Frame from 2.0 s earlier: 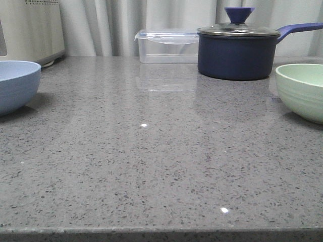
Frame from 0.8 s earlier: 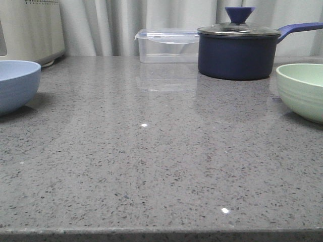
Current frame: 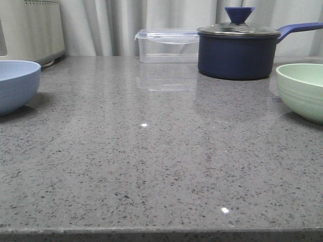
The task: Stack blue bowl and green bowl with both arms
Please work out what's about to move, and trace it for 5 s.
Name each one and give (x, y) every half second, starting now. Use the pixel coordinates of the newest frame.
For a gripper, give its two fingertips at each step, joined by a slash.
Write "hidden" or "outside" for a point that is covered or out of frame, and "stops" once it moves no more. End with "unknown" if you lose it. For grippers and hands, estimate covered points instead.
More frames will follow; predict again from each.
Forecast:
green bowl: (305, 92) (305, 92) (305, 92) (305, 92) (304, 92) (303, 91) (301, 89) (263, 59) (190, 75) (177, 84) (170, 90)
robot's right gripper: outside outside outside outside outside outside outside (308, 49)/(311, 49) (219, 66)/(221, 66) (206, 78)/(211, 78) (205, 52)/(218, 54)

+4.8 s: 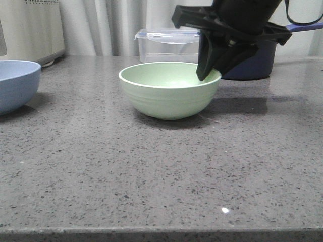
blue bowl: (15, 87) (15, 87) (15, 87) (15, 87) (15, 87) (15, 87) (15, 87) (15, 87) (24, 55) (67, 32) (136, 39)
robot's left gripper: outside outside outside outside outside outside outside outside outside outside (119, 8)/(120, 7)
robot's right gripper: (201, 71)/(213, 73) (225, 48)/(239, 51) (244, 80)/(244, 81) (219, 102)/(219, 102) stops

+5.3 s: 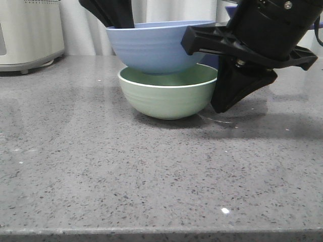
blue bowl: (160, 46) (166, 46) (166, 56) (166, 66) stops
robot's left gripper: (135, 14)/(136, 13) (139, 15)/(141, 14) (136, 16)/(149, 11) (130, 16)/(145, 12) outside outside outside outside outside outside outside
robot's right gripper: (218, 102)/(218, 102) (218, 102)/(218, 102) (218, 103)/(218, 103) (218, 102)/(218, 102) (276, 72)/(277, 72) outside outside outside stops

